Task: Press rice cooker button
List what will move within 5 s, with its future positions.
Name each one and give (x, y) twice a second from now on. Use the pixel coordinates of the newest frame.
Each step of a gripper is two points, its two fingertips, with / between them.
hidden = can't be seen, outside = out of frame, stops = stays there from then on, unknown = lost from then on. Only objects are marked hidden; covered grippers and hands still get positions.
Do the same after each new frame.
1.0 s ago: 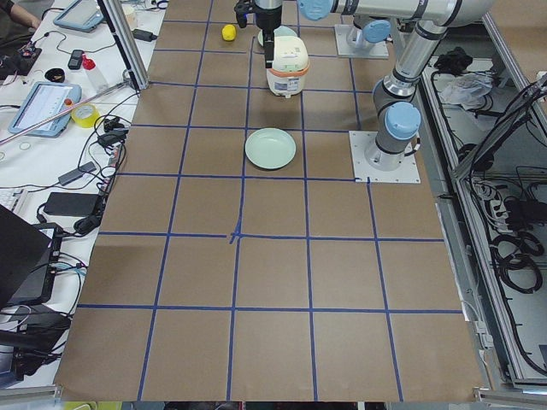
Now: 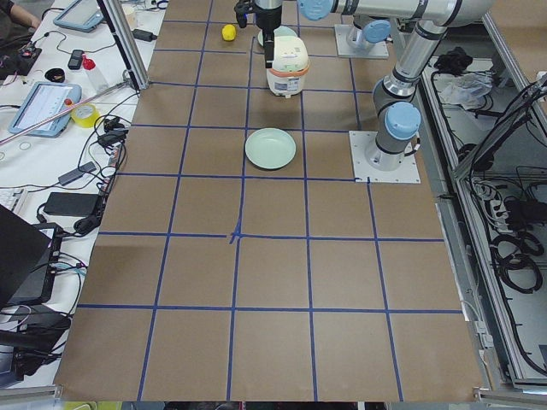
right gripper: outside outside outside outside (276, 25)/(276, 23) (281, 33)/(281, 31) (285, 38)/(285, 36) (287, 40)/(287, 39) (287, 40)/(287, 39) (286, 39)/(286, 38) (282, 34)/(282, 32)

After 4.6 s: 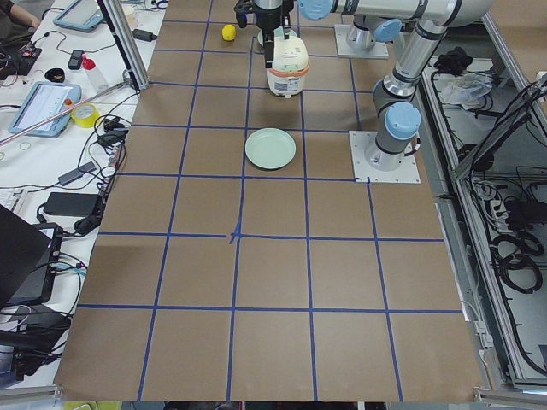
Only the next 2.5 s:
white rice cooker lid: (289, 53) (289, 50) (289, 47) (290, 44) stops
right gripper: (286, 39)/(286, 38) (282, 33)/(282, 32) (278, 28)/(278, 26) outside outside outside

